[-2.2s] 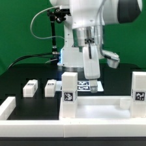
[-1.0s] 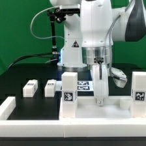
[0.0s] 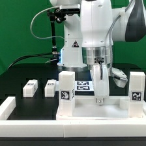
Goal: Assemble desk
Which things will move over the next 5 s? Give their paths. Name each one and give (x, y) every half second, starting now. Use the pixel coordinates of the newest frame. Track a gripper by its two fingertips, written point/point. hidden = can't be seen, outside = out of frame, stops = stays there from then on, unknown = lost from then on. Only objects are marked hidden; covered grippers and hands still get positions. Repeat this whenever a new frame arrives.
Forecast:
white desk top with two legs: (102, 106) (97, 103) (93, 101) (90, 99) (87, 97) (85, 97) (85, 98) (83, 99) (91, 101) (99, 104) (102, 106)
gripper: (100, 102)/(100, 103) (82, 100)/(82, 100) (75, 99)/(77, 100) (66, 101)/(68, 100) (64, 101)/(66, 101) (67, 101)/(68, 101) (77, 106)/(78, 106) (80, 111)/(80, 110) (89, 113)/(88, 112) (103, 120)/(103, 119) (103, 120)/(101, 117)

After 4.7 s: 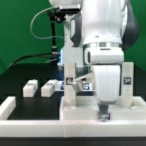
gripper: (103, 120)/(103, 119) (103, 120)/(100, 114) (103, 120)/(100, 113) (101, 103)/(99, 97) (94, 82)/(101, 78) (69, 66)/(86, 63) (29, 55)/(53, 53) (29, 56)/(55, 54) (19, 70)/(39, 68) (22, 73)/(38, 72) (29, 74)/(44, 73)

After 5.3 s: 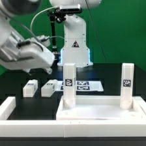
white desk leg: (49, 88) (49, 88) (49, 88) (49, 88) (51, 88) (54, 89) (54, 84) (58, 64) (76, 53) (84, 50) (88, 51)
gripper: (31, 75)/(45, 74) (37, 78)/(51, 78) (41, 83)/(55, 83) (42, 86)/(56, 87) (44, 87)/(55, 87) (46, 87)/(52, 87) (46, 85)/(52, 86) (48, 56)/(54, 54) (68, 48)/(75, 47) (77, 44)/(85, 42) (83, 39)/(93, 38)

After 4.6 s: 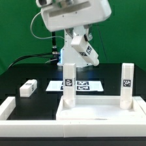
white desk leg: (85, 50) (89, 52) (127, 55) (136, 60) (136, 66) (136, 72) (136, 79) (136, 85) (137, 87) (137, 90) (138, 91)
gripper: (79, 41)/(87, 40) (84, 40)/(94, 38) (119, 37)/(132, 35) (135, 42)/outside (131, 52)/(143, 51) (133, 54)/(145, 53) (131, 63)/(143, 63) (130, 69)/(143, 69) (133, 71)/(145, 70) (132, 74)/(144, 74) (133, 76)/(145, 76)

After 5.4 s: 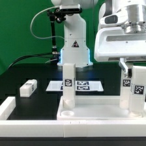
white desk leg: (138, 91) (138, 91) (138, 91) (138, 91) (138, 91) (137, 91) (132, 91) (131, 91) (134, 92) (139, 92) (139, 93)
gripper: (133, 76)/(145, 76) (125, 76)/outside (126, 69)/outside (120, 68)/outside (120, 69)/outside (123, 73)/outside (122, 72)/(140, 73) (124, 72)/(138, 73) (129, 71)/(139, 74) (136, 73)/(141, 75) (133, 72)/(145, 76)

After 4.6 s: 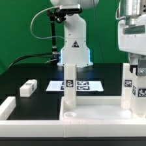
white desk leg: (140, 93) (139, 93) (138, 93) (138, 93) (138, 93) (137, 93) (136, 93) (136, 93) (138, 93) stops
gripper: (136, 73)/(141, 75) (136, 74)/outside (132, 81)/outside (128, 80)/outside (127, 81)/outside (120, 80)/outside (128, 80)/(142, 80) (131, 80)/(143, 81) (130, 80)/(136, 81) (133, 79)/(138, 81) (132, 80)/outside

